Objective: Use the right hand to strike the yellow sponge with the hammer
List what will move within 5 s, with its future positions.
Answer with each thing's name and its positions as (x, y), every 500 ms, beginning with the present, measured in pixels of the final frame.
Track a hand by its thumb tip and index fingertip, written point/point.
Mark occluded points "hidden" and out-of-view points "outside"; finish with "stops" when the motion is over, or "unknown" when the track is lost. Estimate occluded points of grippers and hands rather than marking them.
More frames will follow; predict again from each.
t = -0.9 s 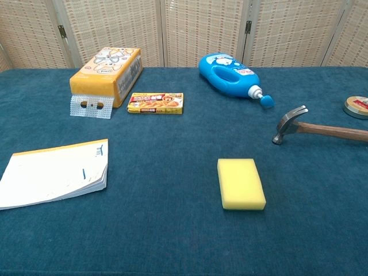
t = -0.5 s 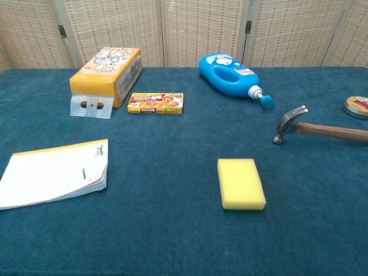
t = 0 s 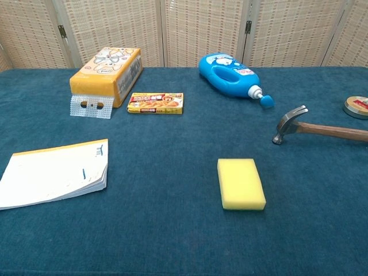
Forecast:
claw hammer with wooden handle: (322, 129) (322, 129) (322, 129) (322, 129) (322, 129) (323, 129) (324, 122) (324, 112) (319, 102) (297, 116) (289, 136)
right robot hand: outside (343, 117)/(317, 85) (321, 132)/(303, 109) (315, 139)/(302, 127) (312, 136)/(304, 132) (313, 136)/(306, 134) (314, 129)/(307, 131) (315, 119)/(307, 121) (311, 109)/(301, 111) (286, 127)/(275, 129) (275, 148)/(264, 150)

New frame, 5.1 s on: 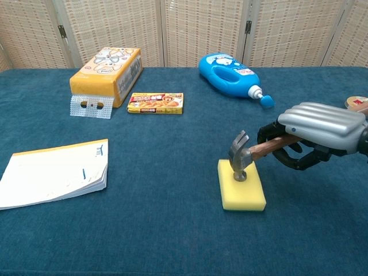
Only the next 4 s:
claw hammer with wooden handle: (287, 140) (289, 129) (291, 136) (294, 116) (292, 141) (284, 99) (260, 118) (257, 138) (257, 138)
right robot hand: (274, 152)/(262, 154) (276, 141)/(265, 144) (277, 147)/(266, 150) (282, 125)/(271, 128) (278, 154)/(267, 156) (269, 109)/(259, 111) (246, 126)/(227, 101) (307, 100)/(291, 65) (362, 80)/(355, 55)

